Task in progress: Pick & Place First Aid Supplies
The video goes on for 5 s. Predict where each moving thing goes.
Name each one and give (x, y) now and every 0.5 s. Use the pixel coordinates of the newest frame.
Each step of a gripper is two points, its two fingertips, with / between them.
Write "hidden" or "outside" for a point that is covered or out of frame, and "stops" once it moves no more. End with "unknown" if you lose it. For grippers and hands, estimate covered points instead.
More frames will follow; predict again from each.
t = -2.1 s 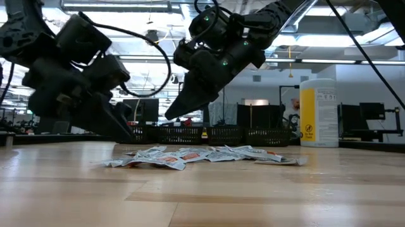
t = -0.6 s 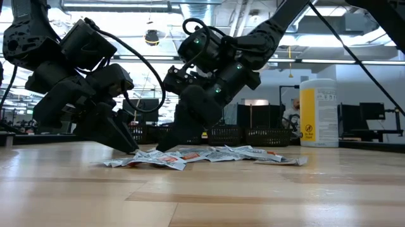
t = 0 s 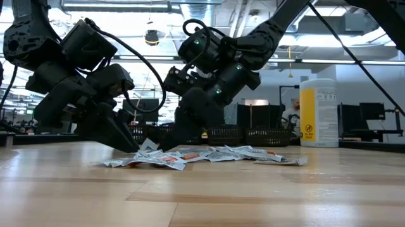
white first aid packet: (148, 148) (153, 136) (158, 124) (164, 99) (183, 96) hidden hidden hidden hidden hidden hidden
robot's left gripper: (135, 148)/(129, 147) (136, 145)/(129, 144) (132, 104)/(125, 99) (138, 105)/(133, 103) (146, 99)/(142, 97) (149, 105)/(146, 104) stops
robot's right gripper: (161, 153)/(161, 153) (171, 124)/(171, 124) (174, 125)/(174, 125) (174, 101)/(174, 101) (185, 98)/(185, 98) (193, 104)/(193, 104) (192, 104)/(195, 105) (189, 108)/(191, 108) (191, 109)/(192, 108) (212, 117)/(211, 116) (199, 137)/(198, 134)

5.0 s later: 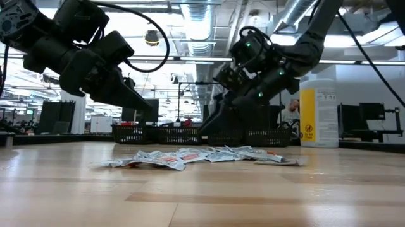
white first aid packet: (192, 150) (192, 150) (192, 150) (191, 150) (192, 149) (185, 104) (178, 64) (181, 72) stops
robot's left gripper: (151, 106)/(148, 105) (151, 106)/(148, 104) (151, 106)/(148, 104) (152, 106)/(148, 104) (152, 106)/(148, 104) (152, 106)/(148, 104) (152, 106)/(148, 104) (155, 101)/(153, 100) (169, 73)/(166, 74) (169, 64)/(165, 63) (170, 60)/(166, 59)
robot's right gripper: (200, 135)/(199, 132) (200, 145)/(197, 142) (205, 151)/(202, 148) (203, 160)/(202, 159) (198, 152)/(198, 152) (185, 89)/(185, 89) (183, 57)/(183, 57) (186, 68)/(186, 68) stops

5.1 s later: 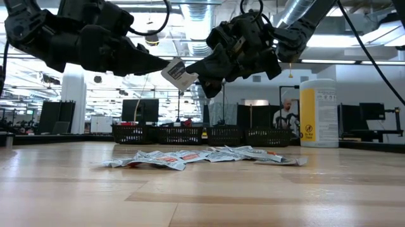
white first aid packet: (179, 74) (178, 75) (176, 78) (174, 84) (176, 94) (180, 107) (182, 117) (179, 120) hidden hidden hidden
robot's left gripper: (170, 62)/(167, 60) (171, 65)/(171, 65) (170, 67)/(170, 67) (170, 70)/(170, 70) (169, 89)/(169, 89) (162, 86)/(162, 86) (177, 115)/(177, 115) (174, 107)/(176, 107) (180, 104)/(181, 103) (166, 114)/(164, 112) (159, 119)/(158, 119)
robot's right gripper: (185, 70)/(185, 70) (185, 69)/(185, 69) (180, 76)/(179, 80) (182, 83)/(180, 92) (187, 92)/(185, 101) (187, 92)/(185, 101) (186, 91)/(184, 99) (187, 92)/(184, 100) (191, 99)/(188, 107) (188, 107)/(182, 113) (199, 138)/(194, 140)

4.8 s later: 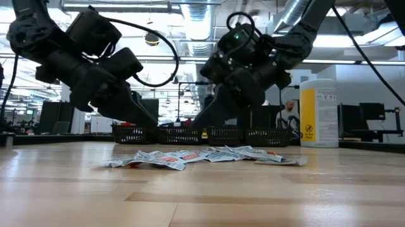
white first aid packet: (200, 152) (200, 152) (200, 152) (199, 148) (197, 144) (203, 98) (210, 40) hidden hidden hidden hidden
robot's left gripper: (156, 123)/(154, 122) (161, 117)/(159, 117) (161, 116)/(160, 116) (162, 116)/(160, 115) (162, 116)/(160, 115) (161, 116)/(160, 115) (161, 116)/(160, 115) (163, 113)/(162, 112) (170, 97)/(169, 95) (176, 82)/(175, 78) (175, 98)/(175, 95)
robot's right gripper: (192, 127)/(187, 130) (205, 150)/(198, 151) (205, 156)/(199, 155) (203, 152)/(201, 151) (199, 140)/(198, 140) (193, 106)/(193, 107) (200, 28)/(199, 28) outside outside (198, 57)/(198, 57) (187, 67)/(187, 67)

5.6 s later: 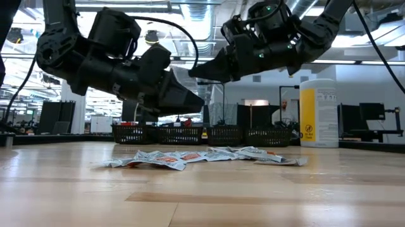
white first aid packet: (184, 80) (186, 85) (186, 86) (186, 88) (186, 88) (186, 88) (183, 91) (177, 99) (178, 99) (180, 110) (181, 120)
robot's left gripper: (201, 106)/(204, 99) (199, 92)/(203, 86) (194, 89)/(197, 83) (195, 87)/(195, 87) (196, 84)/(196, 84) (196, 85)/(196, 85) (194, 89)/(195, 89) (183, 100)/(183, 100) (185, 93)/(186, 93) (187, 111)/(187, 111) (184, 116)/(186, 116)
robot's right gripper: (188, 73)/(188, 73) (189, 78)/(189, 78) (190, 79)/(190, 79) (190, 79)/(190, 80) (189, 74)/(188, 76) (189, 76)/(188, 79) (187, 57)/(184, 61) (194, 82)/(191, 85) (199, 97)/(197, 99) (200, 100)/(198, 101) (202, 102)/(200, 103)

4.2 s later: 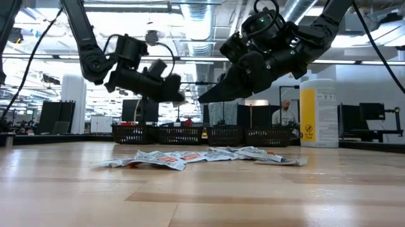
white first aid packet: (180, 99) (181, 117) (180, 122) hidden hidden hidden hidden hidden hidden hidden hidden
white first aid packet: (223, 156) (223, 156) (223, 156) (223, 156) (223, 156) (223, 156) (223, 156) (223, 156) (222, 156) (217, 101) (212, 46)
robot's left gripper: (184, 99)/(185, 99) (185, 115)/(186, 115) (185, 118)/(188, 118) (186, 119)/(191, 118) (184, 121)/(190, 119) (186, 95)/(188, 89) (157, 100)/(150, 90) (160, 89)/(152, 79) stops
robot's right gripper: (200, 100)/(198, 101) (201, 100)/(199, 102) (202, 102)/(200, 103) (202, 102)/(200, 103) (207, 111)/(205, 112) (211, 110)/(206, 111) (225, 119)/(217, 120) (237, 138)/(230, 138) (234, 181)/(228, 179) (233, 135)/(232, 135) (205, 53)/(205, 53)

